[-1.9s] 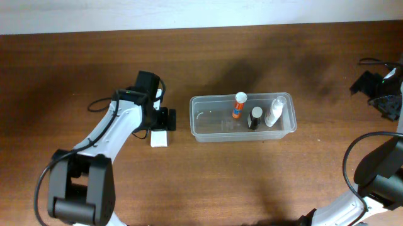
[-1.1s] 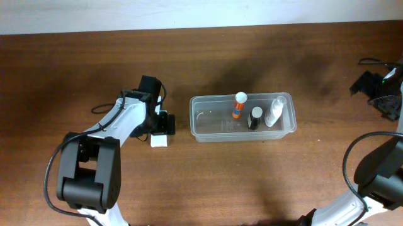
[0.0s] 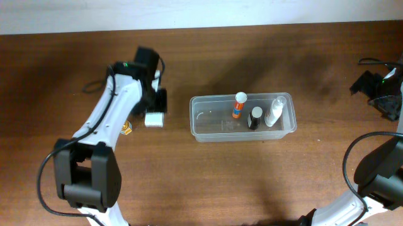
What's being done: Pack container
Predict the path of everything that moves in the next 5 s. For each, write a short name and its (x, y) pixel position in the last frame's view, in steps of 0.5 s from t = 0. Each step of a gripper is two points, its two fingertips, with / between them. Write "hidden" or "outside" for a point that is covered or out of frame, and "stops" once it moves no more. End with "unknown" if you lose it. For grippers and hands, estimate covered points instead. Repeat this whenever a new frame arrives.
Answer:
white and green box: (156, 109) (192, 98) (205, 109) (217, 121) (224, 132) stops
robot's left gripper: (148, 110)/(163, 109) (188, 98)/(201, 106) (206, 104)/(212, 118) (209, 105)/(214, 120) (207, 94)/(218, 120) (128, 85)/(160, 89) (109, 110)/(140, 105) (113, 131)/(141, 123) (115, 130)/(141, 124) (121, 134)/(139, 129) (124, 132)/(135, 129)

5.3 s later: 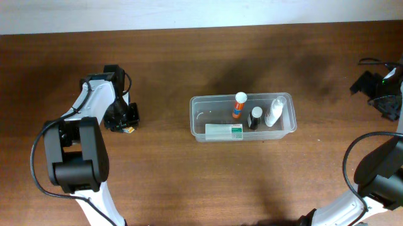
orange tube with white cap: (239, 105) (239, 105) (240, 105) (240, 105) (240, 105) (239, 104) (232, 106) (222, 113) hidden hidden hidden
robot's left gripper: (125, 132)/(135, 129) (145, 104)/(157, 103) (215, 109)/(226, 115) (213, 124)/(223, 129) (215, 124)/(224, 129) (214, 122)/(223, 127) (205, 120)/(215, 123) (207, 119)/(217, 122) (219, 126)/(229, 130) (218, 124)/(228, 129) (217, 123)/(228, 129)

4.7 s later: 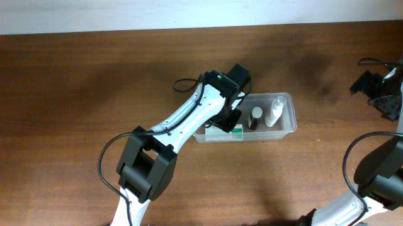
robot's left gripper: (218, 124)/(228, 128) (217, 123)/(229, 129) (213, 119)/(230, 127) (172, 86)/(201, 94) (87, 88)/(123, 82) (87, 95)/(123, 85) stops
robot's right gripper: (353, 93)/(379, 113) (353, 93)/(379, 113) (353, 93)/(379, 113) (353, 93)/(379, 113) (353, 93)/(379, 113) (353, 93)/(379, 113) (353, 93)/(379, 113) (360, 96)/(389, 115) (360, 38)/(398, 57) (322, 111)/(360, 121) (310, 127)/(346, 134)

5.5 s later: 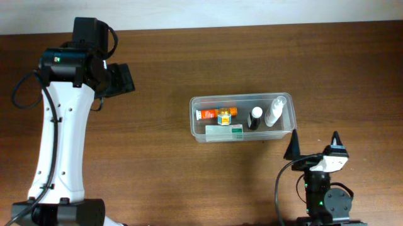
robot's left gripper: (88, 95)/(124, 85) (88, 95)/(124, 85) (88, 95)/(124, 85) (90, 85)/(125, 75) (101, 109)/(138, 108) (101, 135)/(137, 135) (99, 145)/(134, 144) stops
robot's right gripper: (295, 130)/(329, 132) (287, 136)/(320, 135) stops

